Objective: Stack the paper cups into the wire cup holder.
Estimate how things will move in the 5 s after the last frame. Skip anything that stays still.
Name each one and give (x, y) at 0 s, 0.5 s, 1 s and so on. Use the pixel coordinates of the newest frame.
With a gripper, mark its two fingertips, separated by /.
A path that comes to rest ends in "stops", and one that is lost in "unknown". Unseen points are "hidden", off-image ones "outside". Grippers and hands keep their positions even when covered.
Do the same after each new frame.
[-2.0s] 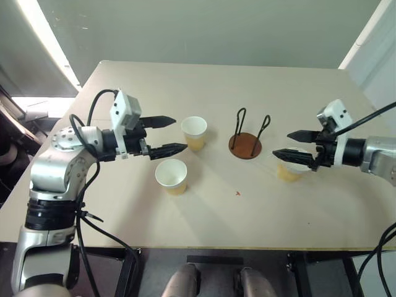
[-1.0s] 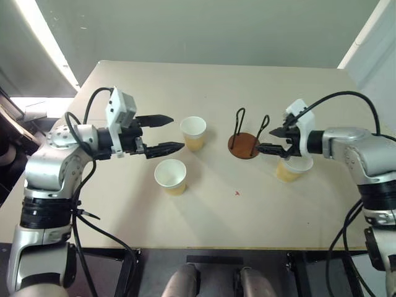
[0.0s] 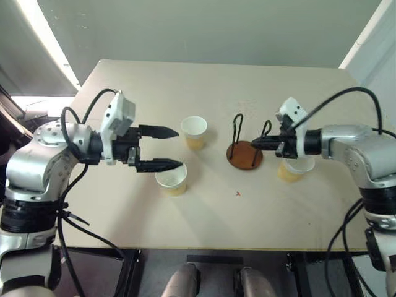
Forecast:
wire cup holder with wooden base: (247, 144) (240, 176) (238, 180) stops
yellow and white paper cup: (171, 176) (171, 176) (171, 176) (171, 176) (171, 176) (171, 178) (172, 179) (188, 155) (233, 132) (245, 150) (242, 166)
left gripper: (179, 134)/(184, 164) (188, 148)/(187, 181) (187, 151)/(186, 183) (181, 157)/(178, 190) (171, 165)/(165, 199) (169, 173)/(161, 205) (175, 189)/(174, 199) (188, 163)/(189, 170) (230, 141)/(230, 149) (239, 157)/(239, 165) (260, 148)/(244, 171)
right gripper: (252, 142)/(250, 144) (247, 174)/(246, 178) (249, 173)/(247, 194) (265, 164)/(262, 188) (276, 150)/(274, 174) (277, 147)/(276, 172) (276, 148)/(274, 173) (280, 140)/(279, 167) (295, 142)/(296, 171) (299, 146)/(297, 174) (298, 144)/(294, 172)

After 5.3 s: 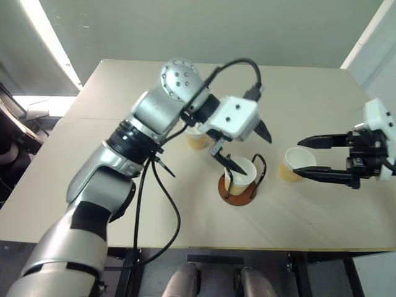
yellow and white paper cup: (296, 165) (296, 165) (296, 165) (302, 151) (280, 152) (258, 153) (246, 164) (241, 173) stops
yellow and white paper cup: (196, 132) (196, 132) (196, 132) (196, 132) (196, 132) (196, 132) (196, 132) (196, 132) (196, 132) (198, 131) (212, 123)
left gripper: (272, 142)/(247, 174) (224, 135)/(213, 167) (190, 136)/(187, 168) (184, 127)/(181, 160) (186, 129)/(183, 162) (189, 131)/(184, 165) (189, 130)/(185, 164) (195, 126)/(191, 159) (199, 127)/(195, 153) (200, 130)/(198, 148) (211, 125)/(212, 140)
right gripper: (297, 144)/(293, 170) (295, 153)/(292, 178) (291, 164)/(291, 178) (305, 153)/(298, 161) (285, 155)/(279, 164) (264, 157)/(260, 167) (249, 146)/(250, 167) (246, 110)/(247, 141) (260, 105)/(257, 133) (271, 113)/(269, 138) (282, 123)/(285, 152)

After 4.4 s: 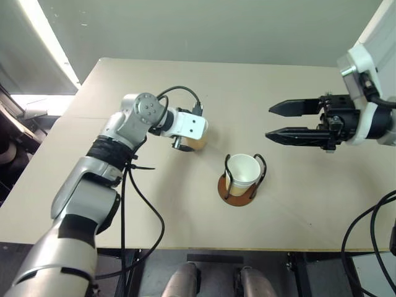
yellow and white paper cup: (196, 132) (209, 124) (223, 116) (240, 118) (248, 139) (247, 146) (244, 152) (243, 161) (242, 169) (239, 172) (238, 173)
left gripper: (198, 131)/(195, 150) (209, 126)/(209, 141) (220, 121)/(223, 133) (235, 124)/(238, 136) (241, 142)/(243, 155) (241, 150)/(242, 162) (238, 155)/(239, 167) (240, 159)/(233, 172) (233, 128)/(228, 152) (203, 103)/(208, 130) (162, 102)/(179, 119)
right gripper: (269, 111)/(265, 135) (280, 121)/(281, 149) (291, 131)/(297, 164) (300, 138)/(309, 172) (308, 131)/(317, 164) (311, 117)/(318, 150) (311, 120)/(318, 154) (309, 124)/(316, 158) (306, 116)/(306, 145) (301, 107)/(294, 127) (298, 105)/(284, 116)

